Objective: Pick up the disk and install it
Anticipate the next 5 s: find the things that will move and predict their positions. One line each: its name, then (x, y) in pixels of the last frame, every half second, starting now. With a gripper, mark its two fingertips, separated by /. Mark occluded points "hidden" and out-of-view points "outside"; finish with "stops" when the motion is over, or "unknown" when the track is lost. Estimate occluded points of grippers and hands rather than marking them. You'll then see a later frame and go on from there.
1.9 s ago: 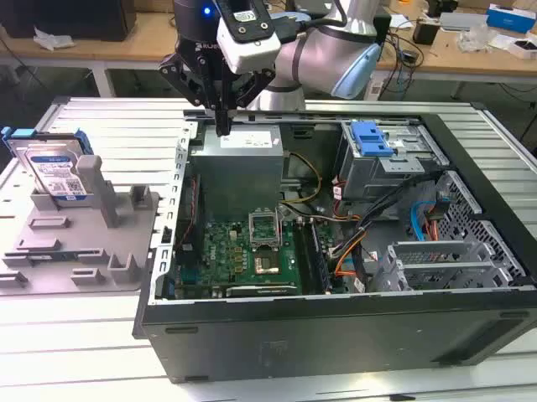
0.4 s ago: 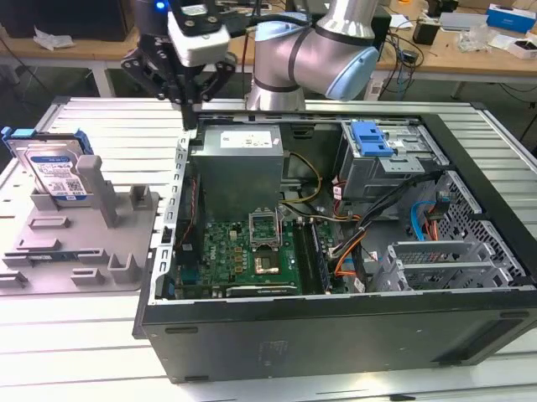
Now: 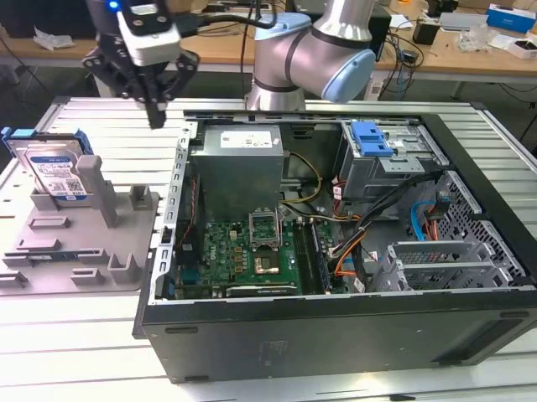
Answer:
gripper: (161, 132)/(161, 132) (130, 132)/(130, 132) (108, 132)/(108, 132) (94, 130)/(94, 129) (82, 127)/(81, 127) (70, 124)/(70, 124) (58, 122)/(58, 122) stops

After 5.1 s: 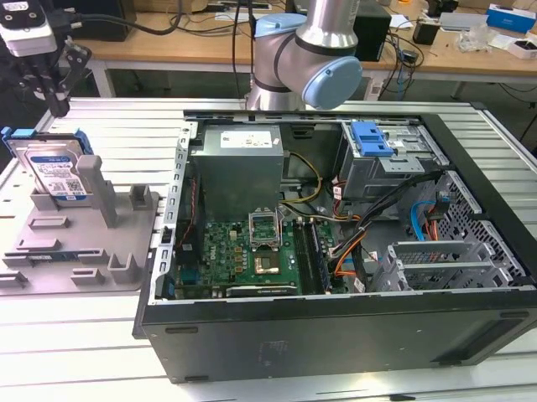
gripper: (58, 123)/(57, 123) (57, 123)/(56, 123) (66, 124)/(46, 126) (70, 122)/(40, 128) (70, 122)/(41, 130) (69, 122)/(41, 132) (68, 122)/(42, 134) (68, 122)/(43, 135) (67, 123)/(45, 137) (69, 124)/(50, 139) (71, 125)/(55, 140)

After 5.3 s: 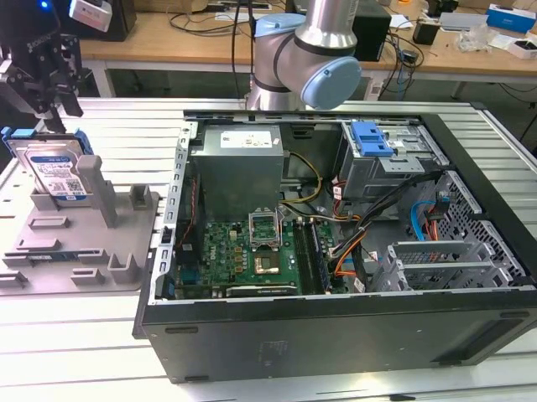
gripper: (71, 125)/(56, 140) (70, 125)/(58, 141) (70, 124)/(58, 140) (72, 120)/(60, 135) (62, 120)/(50, 136) (54, 120)/(43, 135) (49, 119)/(37, 134) (45, 120)/(34, 135) (35, 121)/(24, 136) (28, 124)/(17, 139) (28, 124)/(16, 139)

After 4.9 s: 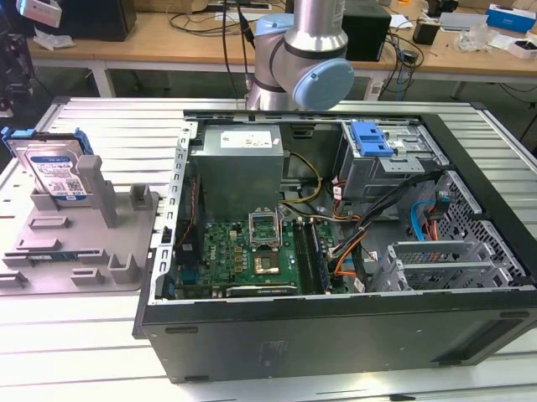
gripper: (28, 124)/(16, 139) (27, 126)/(16, 142) (28, 130)/(16, 146) (29, 133)/(18, 149) (30, 136)/(19, 151) (31, 139)/(20, 154) (31, 141)/(21, 156) (31, 142)/(20, 158) (31, 143)/(20, 158) stops

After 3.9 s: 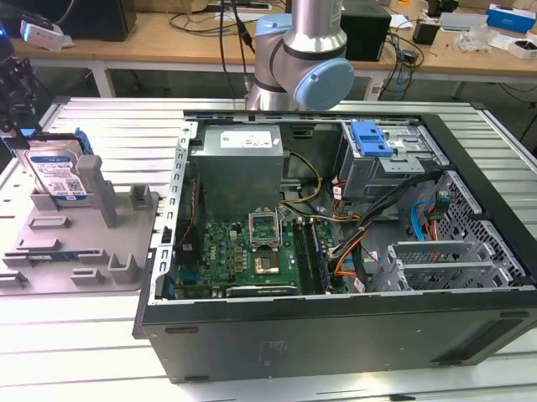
gripper: (30, 143)/(20, 158) (31, 144)/(21, 160) (32, 146)/(22, 161) (33, 147)/(23, 163) (34, 149)/(24, 165) (35, 151)/(25, 167) (35, 154)/(27, 167) stops

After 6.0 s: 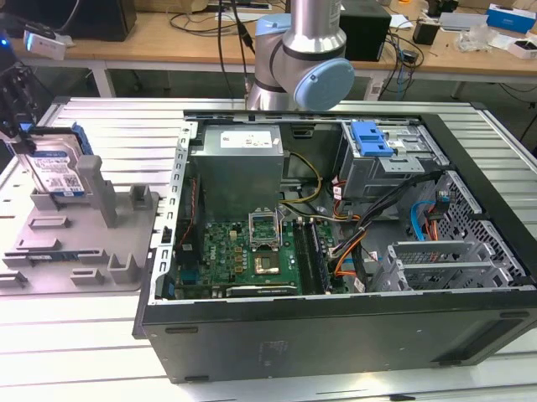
hard disk in blue caddy: (55, 164) (48, 151) (42, 139) (34, 124) (26, 105) (15, 81) (7, 59) (2, 43) (1, 42) (9, 47) (19, 52)
gripper: (32, 151)/(24, 162) (25, 139)/(17, 150) (15, 123)/(7, 134) (3, 103)/outside outside outside outside outside outside outside outside

